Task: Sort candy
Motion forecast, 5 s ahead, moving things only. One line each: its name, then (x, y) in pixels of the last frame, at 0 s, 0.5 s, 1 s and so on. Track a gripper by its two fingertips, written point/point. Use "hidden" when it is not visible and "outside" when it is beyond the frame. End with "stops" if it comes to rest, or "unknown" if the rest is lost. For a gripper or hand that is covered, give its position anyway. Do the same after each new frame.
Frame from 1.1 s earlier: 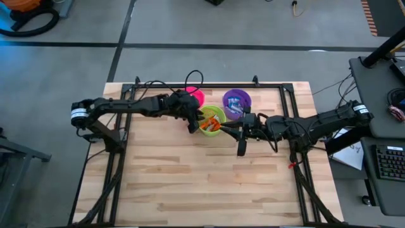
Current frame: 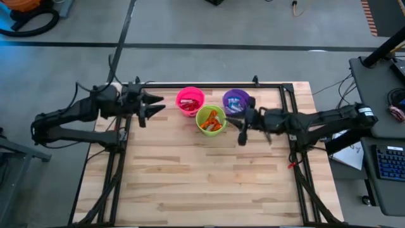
robot's left gripper: (164, 100)/(166, 106) (151, 103)/(153, 110) (141, 104)/(143, 110) (145, 109)/(147, 114) (157, 115)/(159, 120) (159, 116)/(161, 121) stops
robot's right gripper: (225, 119)/(225, 117) (240, 119)/(240, 116) (251, 119)/(251, 117) (254, 122)/(255, 120) (258, 123)/(258, 120) (259, 119)/(259, 117) (259, 119)/(259, 117) (258, 121)/(258, 120) (255, 129)/(256, 127) stops

